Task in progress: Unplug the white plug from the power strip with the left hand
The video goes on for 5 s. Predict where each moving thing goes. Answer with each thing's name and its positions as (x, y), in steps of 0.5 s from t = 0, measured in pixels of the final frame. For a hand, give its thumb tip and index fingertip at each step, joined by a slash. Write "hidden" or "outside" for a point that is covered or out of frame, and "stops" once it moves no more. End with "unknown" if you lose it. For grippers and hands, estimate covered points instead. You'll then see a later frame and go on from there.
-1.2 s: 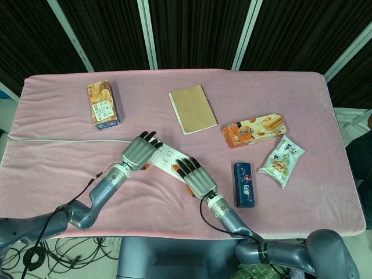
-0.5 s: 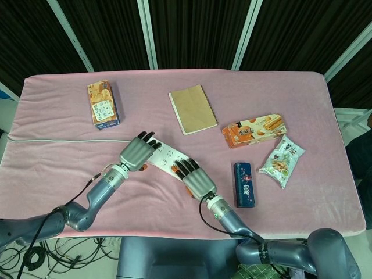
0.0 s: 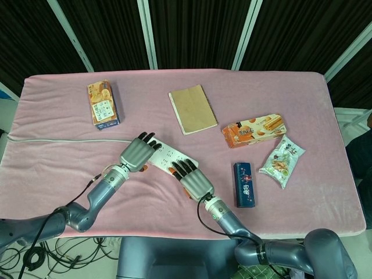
left robot hand: (147, 166)/(161, 145) (148, 166)/(162, 145) (148, 167)/(163, 146) (149, 166)/(163, 147) (151, 165)/(164, 148) (152, 164)/(164, 149) (152, 164)/(164, 149) (153, 163)/(165, 148) (153, 161)/(165, 148) stops

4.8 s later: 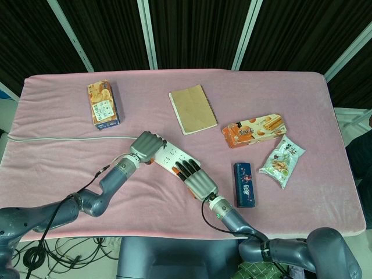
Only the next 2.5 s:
white plug: (157, 152) (157, 150) (151, 148) (122, 158) (94, 171) (81, 175)
left robot hand: (153, 159)/(164, 146) (155, 157)/(165, 144) (149, 154)/(159, 141) (120, 165)/(130, 152) (92, 180)/(102, 164) (86, 187)/(96, 160)
right robot hand: (189, 187)/(173, 167) (189, 188)/(172, 168) (187, 184)/(172, 164) (211, 164)/(199, 141) (252, 157)/(243, 130) (283, 162)/(279, 131)

